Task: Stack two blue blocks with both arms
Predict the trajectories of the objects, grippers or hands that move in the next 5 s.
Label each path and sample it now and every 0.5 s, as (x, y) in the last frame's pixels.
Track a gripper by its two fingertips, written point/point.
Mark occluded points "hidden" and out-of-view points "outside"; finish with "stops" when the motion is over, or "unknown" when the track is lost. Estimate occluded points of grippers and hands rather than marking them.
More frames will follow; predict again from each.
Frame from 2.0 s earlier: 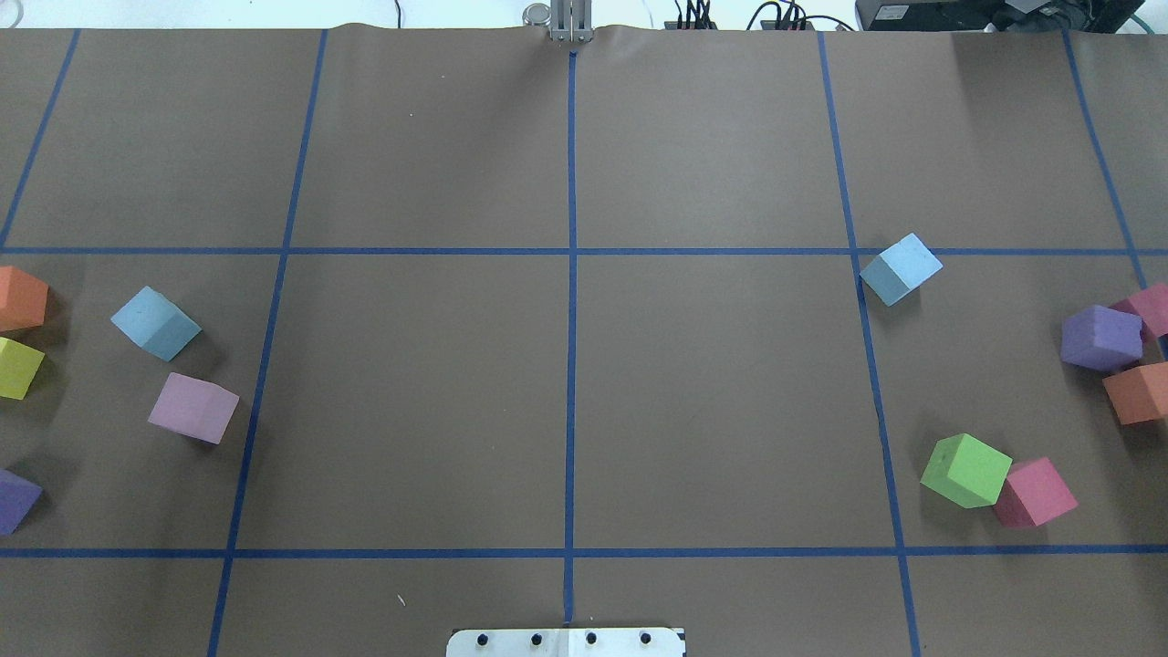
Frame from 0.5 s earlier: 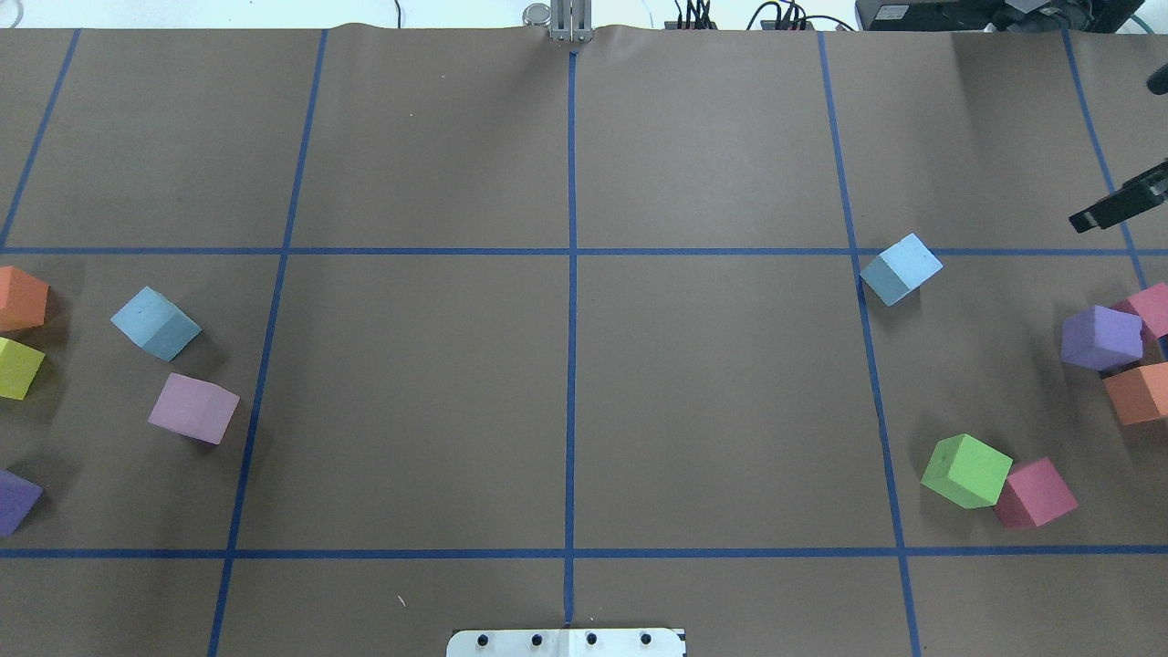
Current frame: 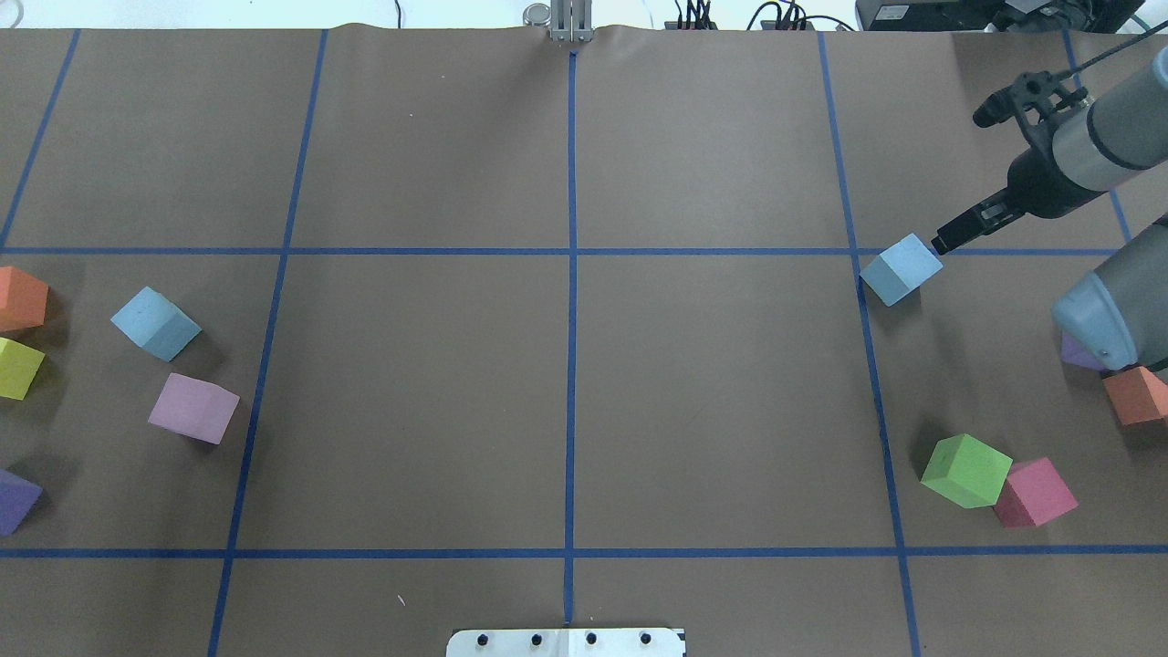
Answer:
light blue block: (902, 270) (902, 270) (902, 270) (901, 270) (863, 271) (792, 268) (690, 293) (609, 325) (582, 341) (569, 349) (569, 349)
robot's right gripper: (934, 249)/(988, 222) (898, 275)/(949, 246) (884, 282)/(934, 253) (873, 293)/(919, 265) (864, 287)/(896, 267) (803, 264)/(841, 254) (658, 292)/(702, 296) (561, 337)/(606, 343) (545, 357)/(589, 359) (546, 353)/(595, 352) (531, 330)/(600, 330)

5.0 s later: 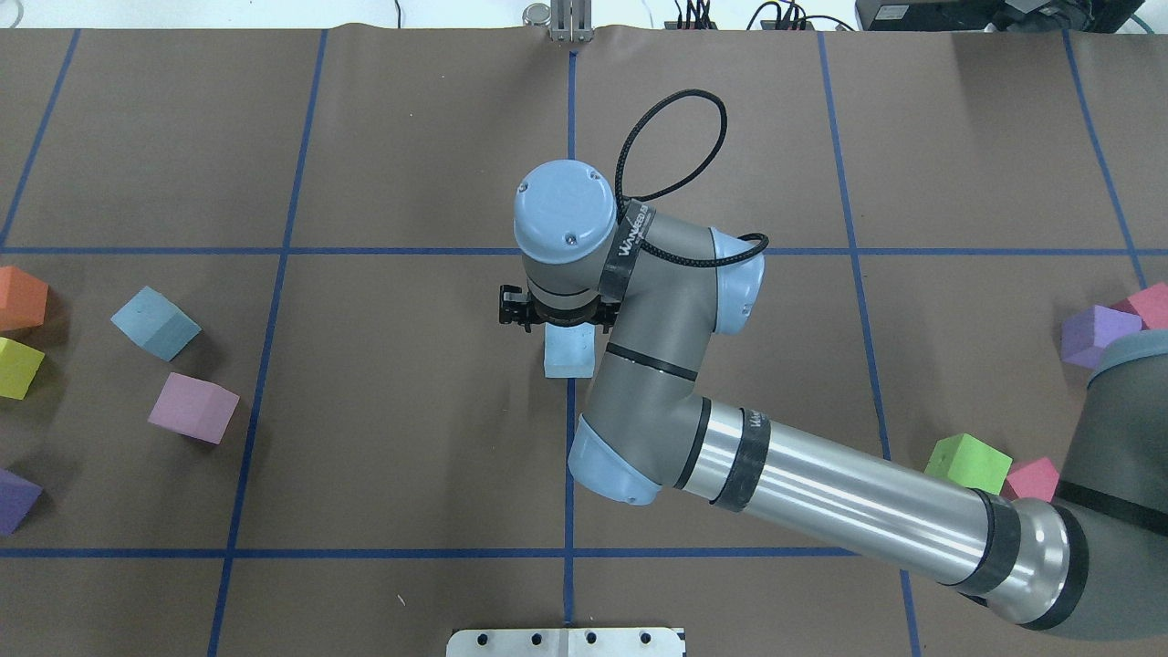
robot's left gripper: outside outside outside outside outside outside/(28, 237) (78, 253)/(121, 293) (107, 292)/(151, 324) (126, 301)/(171, 330) (130, 304)/(175, 333) (147, 313)/(183, 336)
robot's right gripper: (532, 327)/(602, 327) (586, 261)/(663, 265) (725, 173)/(803, 168) (933, 138)/(1008, 116) outside outside outside outside stops

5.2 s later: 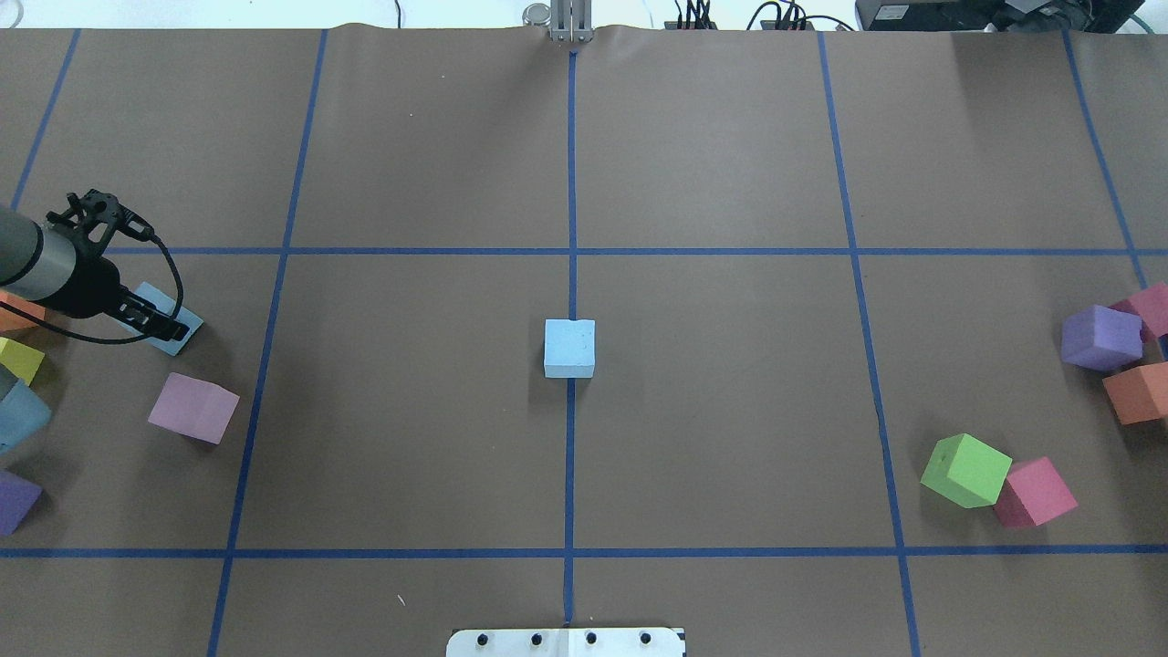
light blue block: (159, 319) (240, 278) (382, 258) (506, 295) (554, 318) (570, 328) stops
robot's left gripper: (156, 314)/(185, 333) (230, 269)/(262, 283) (372, 257)/(413, 263) (488, 292)/(536, 294) (551, 329)/(598, 328) (545, 331)/(591, 330) (545, 328)/(590, 328) (547, 328)/(592, 327) (543, 328)/(589, 328) (542, 319)/(614, 320) (495, 267)/(572, 277)

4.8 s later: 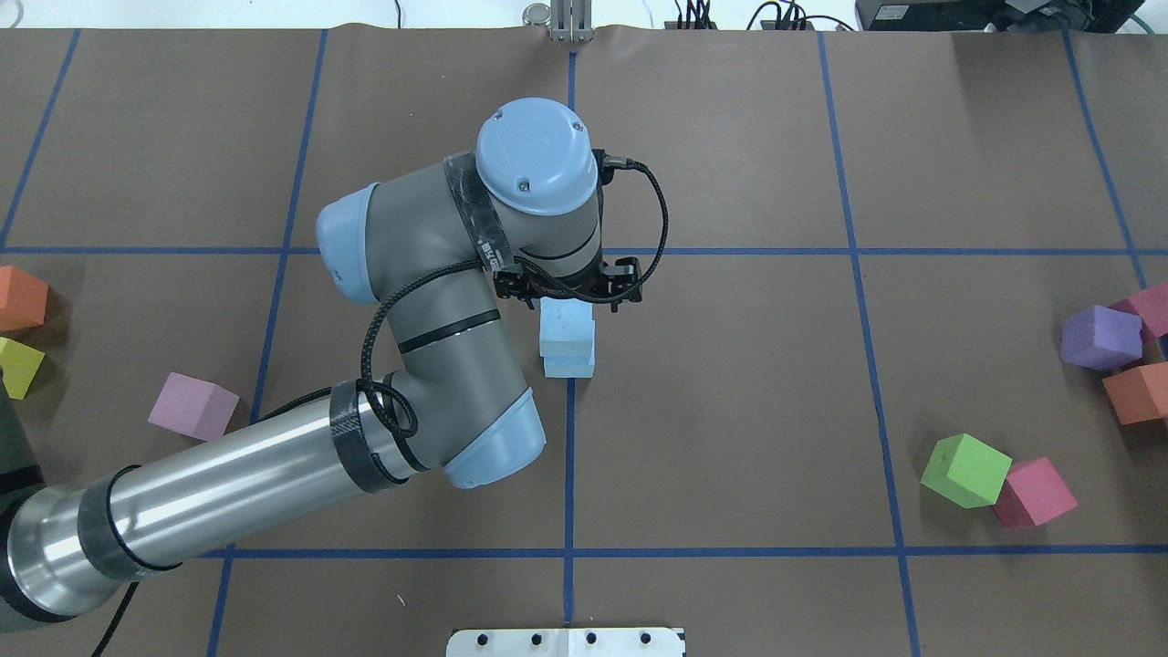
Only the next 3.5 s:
robot's left gripper: (536, 299)/(610, 302) (399, 235)/(476, 254) (188, 177)/(255, 209) outside outside outside stops

